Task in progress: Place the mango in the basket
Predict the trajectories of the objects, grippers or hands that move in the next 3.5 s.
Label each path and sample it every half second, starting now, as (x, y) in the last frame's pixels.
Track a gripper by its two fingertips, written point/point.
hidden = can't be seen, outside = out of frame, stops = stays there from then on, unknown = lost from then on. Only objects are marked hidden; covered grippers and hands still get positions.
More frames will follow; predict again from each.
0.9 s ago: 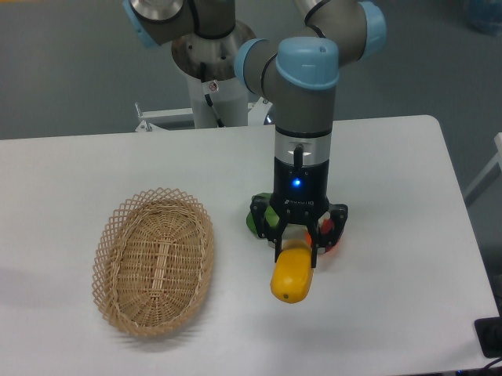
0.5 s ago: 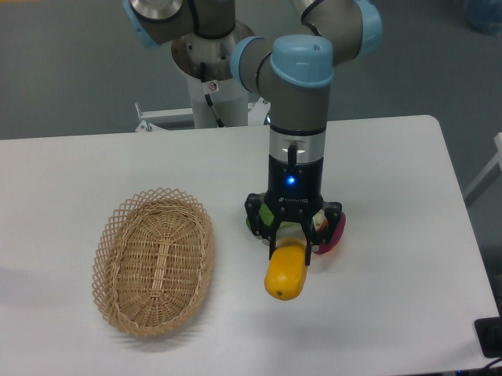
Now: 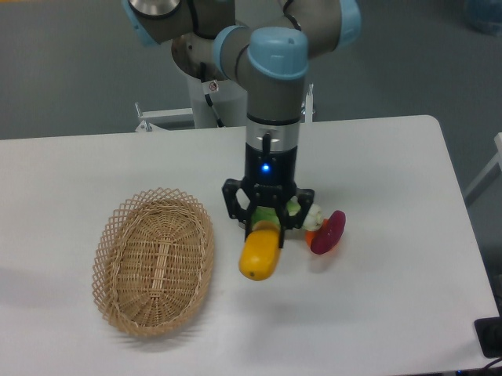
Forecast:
yellow mango: (260, 251) (212, 250) (166, 263) (148, 262) stops
black two-finger gripper: (247, 239)/(281, 245) (201, 238)/(232, 246) (156, 248)/(186, 258) (140, 247)/(167, 259) (139, 244)/(166, 256) (133, 242)/(171, 260) (134, 246)/(176, 264) (164, 236)/(206, 254)

